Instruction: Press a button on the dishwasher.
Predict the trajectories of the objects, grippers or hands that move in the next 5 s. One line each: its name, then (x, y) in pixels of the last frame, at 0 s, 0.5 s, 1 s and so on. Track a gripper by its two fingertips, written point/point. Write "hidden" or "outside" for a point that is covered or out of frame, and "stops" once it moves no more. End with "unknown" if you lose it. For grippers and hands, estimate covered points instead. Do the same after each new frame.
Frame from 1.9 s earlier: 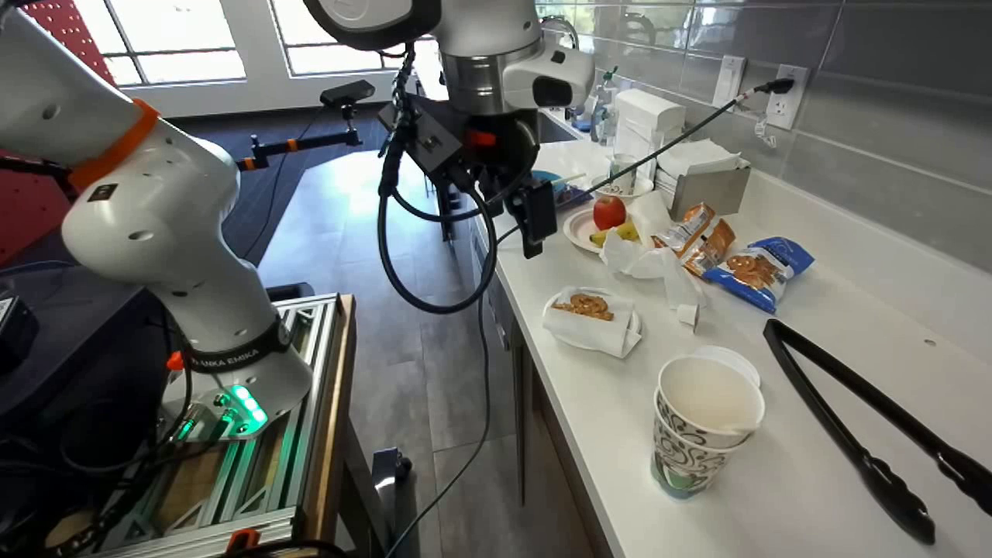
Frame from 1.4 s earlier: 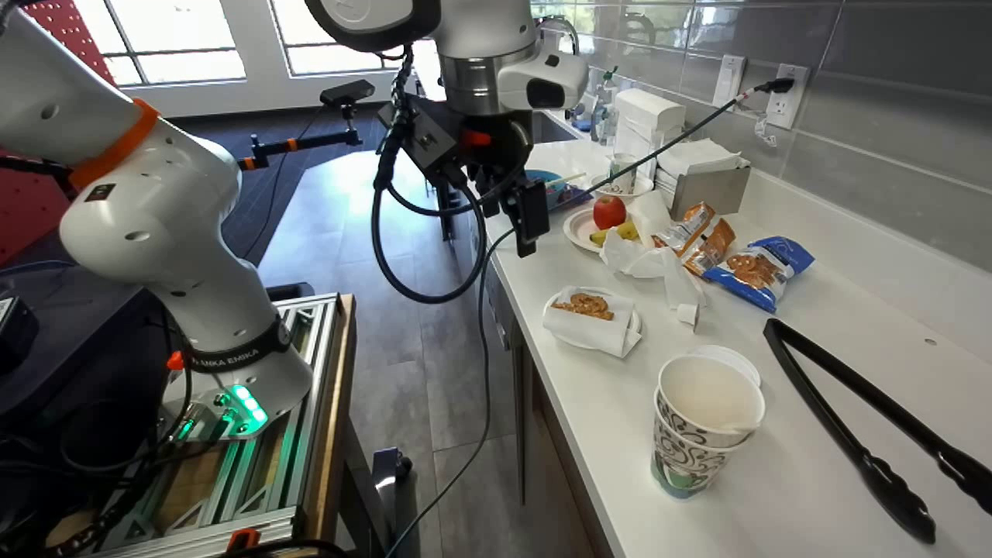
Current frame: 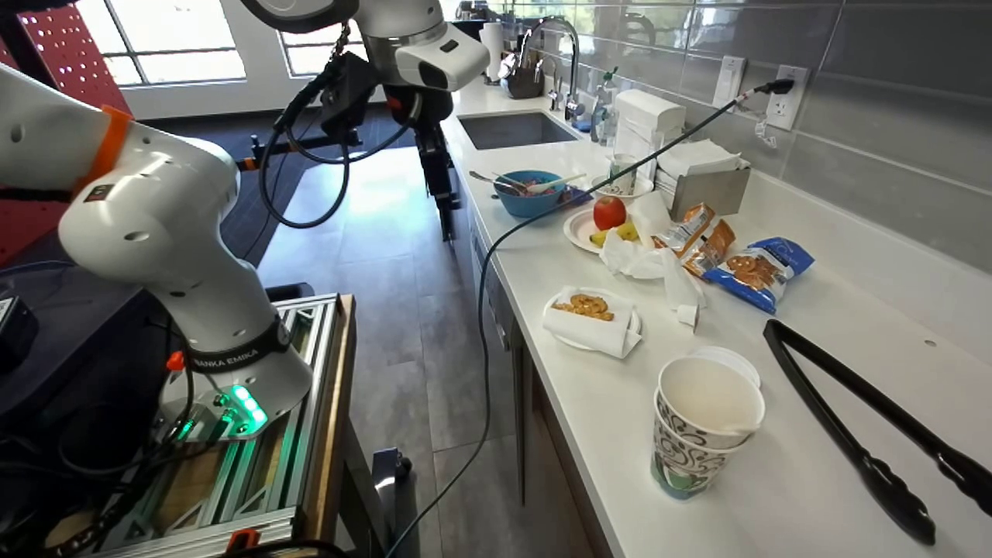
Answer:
gripper: (446, 208)/(438, 171) (446, 208)/(438, 171) (441, 201)/(438, 163) (428, 178)/(436, 145) (412, 189)/(421, 164) (408, 196)/(415, 171) (414, 198)/(417, 183) (418, 209)/(418, 209) (423, 218)/(423, 218) (424, 216)/(424, 216) (437, 216)/(437, 215)

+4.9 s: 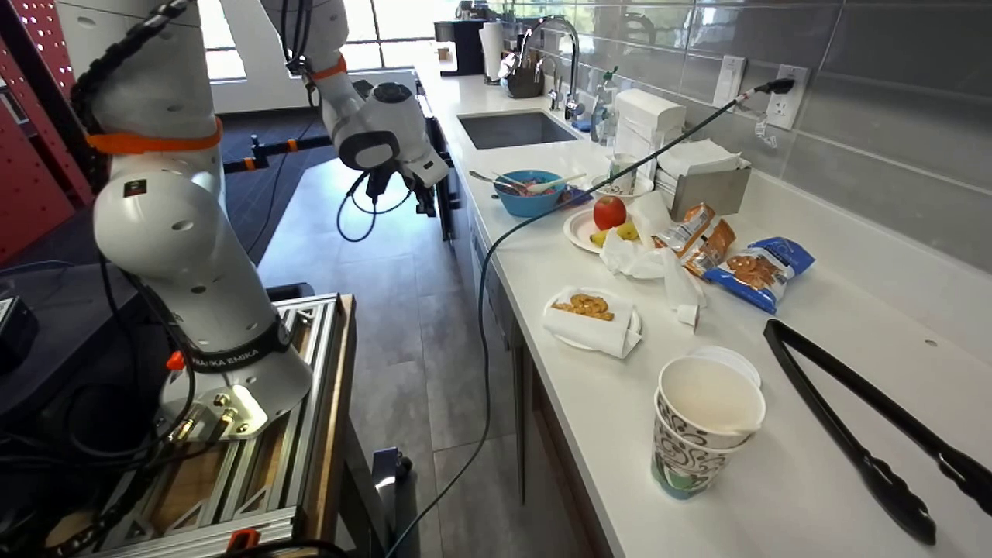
gripper: (432, 215)/(432, 215) (444, 222)/(444, 222) (459, 227)/(459, 227) (469, 229)/(469, 229) (469, 230)/(469, 230) (469, 231)/(469, 231) (469, 230)/(469, 230) (470, 229)/(470, 229) (470, 229)/(470, 229) (465, 236)/(466, 236) (439, 231)/(440, 230)

